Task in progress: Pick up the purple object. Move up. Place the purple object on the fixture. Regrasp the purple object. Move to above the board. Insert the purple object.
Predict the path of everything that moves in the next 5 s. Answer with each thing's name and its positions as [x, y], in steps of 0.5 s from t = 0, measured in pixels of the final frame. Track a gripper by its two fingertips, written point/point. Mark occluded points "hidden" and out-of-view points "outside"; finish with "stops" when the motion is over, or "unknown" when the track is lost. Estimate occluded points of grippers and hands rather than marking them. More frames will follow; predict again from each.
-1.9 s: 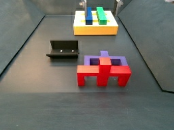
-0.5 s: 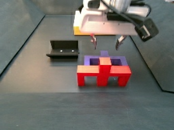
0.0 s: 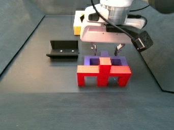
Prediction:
purple three-pronged block: [105, 62] [108, 62] [108, 62] [110, 62] [111, 57] [110, 52] [96, 40] [85, 35] [75, 31] [67, 31] [64, 38]
gripper: [95, 54]/[114, 55] [100, 55]/[109, 56] [101, 55]/[110, 56] [102, 56]/[111, 56] [101, 54]/[110, 54] [102, 45]/[111, 46] [90, 32]/[100, 32] [80, 26]/[90, 27] [70, 20]/[80, 21] [63, 21]/[72, 22] [58, 31]/[66, 32]

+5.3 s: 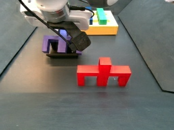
gripper: [59, 32]/[68, 33] [53, 30]/[73, 32] [47, 23]/[67, 24] [42, 23]/[63, 24] [42, 24]/[64, 24] [45, 22]/[67, 22] [48, 25]/[70, 26] [51, 31]/[71, 32] [53, 35]/[72, 35] [54, 37]/[73, 37] [57, 37]/[70, 37]

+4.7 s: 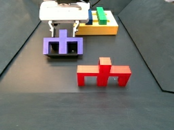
gripper: [54, 37]/[73, 37] [59, 37]/[68, 37] [59, 36]/[68, 36] [58, 36]/[67, 36] [59, 31]/[68, 31] outside outside outside outside outside outside

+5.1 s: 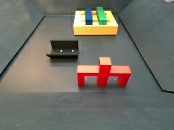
purple three-pronged block: hidden [93, 1] [94, 3] [94, 3] [95, 4] [95, 4] [95, 5] [95, 6] stops
gripper: outside outside outside outside outside outside outside [91, 0]/[98, 0] stops

